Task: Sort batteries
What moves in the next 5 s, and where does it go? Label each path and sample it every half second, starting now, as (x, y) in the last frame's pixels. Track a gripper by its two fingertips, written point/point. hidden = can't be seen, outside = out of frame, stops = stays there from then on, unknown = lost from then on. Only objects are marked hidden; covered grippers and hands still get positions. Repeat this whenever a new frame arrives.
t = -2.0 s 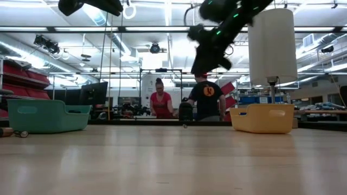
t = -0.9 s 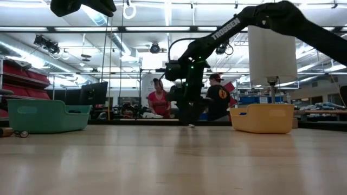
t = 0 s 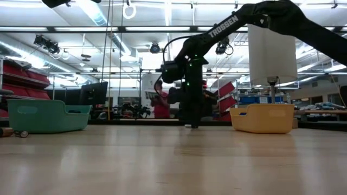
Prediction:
silver and black battery: (191, 126) (171, 123) (123, 126) (121, 126) (124, 126) (126, 125) (128, 125) (139, 125) (158, 127) (181, 129) (201, 131)
robot's left gripper: (100, 2)/outside (99, 2)/outside (96, 17)/(99, 13) (116, 67)/(118, 66) (123, 110)/(127, 109) (125, 119)/(129, 120) (125, 130)/(128, 130) (135, 119)/(135, 119) (146, 82)/(146, 82) (151, 32)/(151, 32) (148, 21)/(148, 20)
robot's right gripper: (193, 128)/(194, 128) (188, 118)/(188, 118) (174, 101)/(177, 102) (176, 42)/(179, 47) (205, 10)/(207, 16) (222, 6)/(224, 15) (221, 3)/(223, 12) (222, 8)/(224, 15) (211, 54)/(213, 59) (205, 101)/(202, 102) (209, 127)/(202, 126)

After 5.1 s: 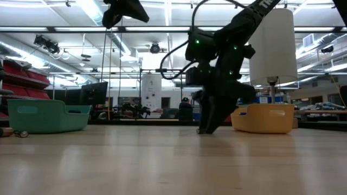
copper and black battery: (4, 132) (4, 132) (4, 132) (4, 132) (4, 132) (4, 132) (4, 132) (5, 132) (5, 132) (15, 121) (35, 102)
silver and black battery: (21, 134) (21, 134) (21, 134) (21, 134) (21, 134) (21, 134) (21, 134) (25, 134) stops
robot's left gripper: (148, 21)/(148, 20) (147, 16)/(147, 15) (147, 16)/(147, 16) (144, 19)/(145, 16) (44, 49)/(50, 42) outside/(9, 93) outside outside outside (4, 131)/(11, 130) (55, 90)/(61, 89)
robot's right gripper: (210, 133)/(203, 131) (211, 141)/(209, 140) (214, 108)/(213, 108) (251, 80)/(250, 82) (217, 39)/(219, 46) (206, 32)/(207, 38) (204, 29)/(204, 34) (204, 28)/(205, 34) (204, 27)/(205, 33) (204, 27)/(205, 32) (203, 24)/(203, 29)

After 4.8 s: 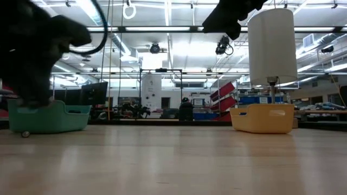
silver and black battery: (25, 134) (27, 134) (29, 134) (30, 134) (30, 134) (29, 134) (29, 133) (41, 132) (53, 130) (104, 133) (156, 137)
green plastic bin: (49, 116) (49, 116) (49, 116) (49, 116) (49, 116) (49, 116) (49, 116) (50, 116) (51, 116) (54, 116) (57, 116)
robot's left gripper: (36, 109)/(43, 107) (53, 70)/(63, 72) (47, 77)/(61, 72) (18, 101)/(39, 99) (23, 121)/(44, 120) (16, 135)/(38, 134) (5, 144)/(25, 142) (16, 141)/(21, 141) (58, 129)/(61, 128) (107, 108)/(108, 108) (126, 90)/(127, 90)
robot's right gripper: (204, 26)/(204, 31) (203, 22)/(203, 28) (200, 18)/(201, 23) (199, 11)/(200, 17) (201, 7)/(200, 13) (200, 11)/(199, 16) (200, 12)/(199, 17) (198, 12)/(198, 17) (204, 12)/(202, 17) (206, 37)/(204, 43) (206, 93)/(193, 98)

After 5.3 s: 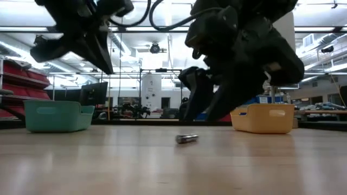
silver and black battery: (187, 139) (204, 140) (207, 109) (234, 86) hidden hidden hidden hidden hidden hidden hidden
robot's left gripper: (112, 74)/(113, 74) (109, 54)/(110, 54) (118, 26)/(119, 26) (139, 14)/(140, 14) outside outside (90, 16)/(90, 15) (89, 48)/(89, 47) (87, 63)/(87, 62) (85, 73)/(85, 72) (85, 72)/(85, 73)
robot's right gripper: (209, 117)/(188, 117) (214, 162)/(211, 161) (205, 109)/(203, 109) (241, 87)/(241, 88) (248, 75)/(249, 77) (270, 15)/(270, 16) (290, 5)/(289, 6) (290, 13)/(290, 14) (270, 47)/(270, 48) (274, 54)/(273, 55) (272, 55)/(272, 55)

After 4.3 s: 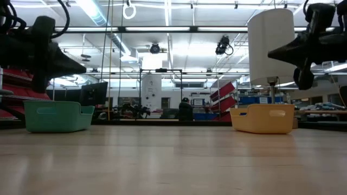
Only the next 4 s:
robot's left gripper: (86, 70)/(86, 69) (85, 72)/(85, 73) (85, 72)/(85, 73) (86, 70)/(86, 70) (79, 65)/(80, 65) stops

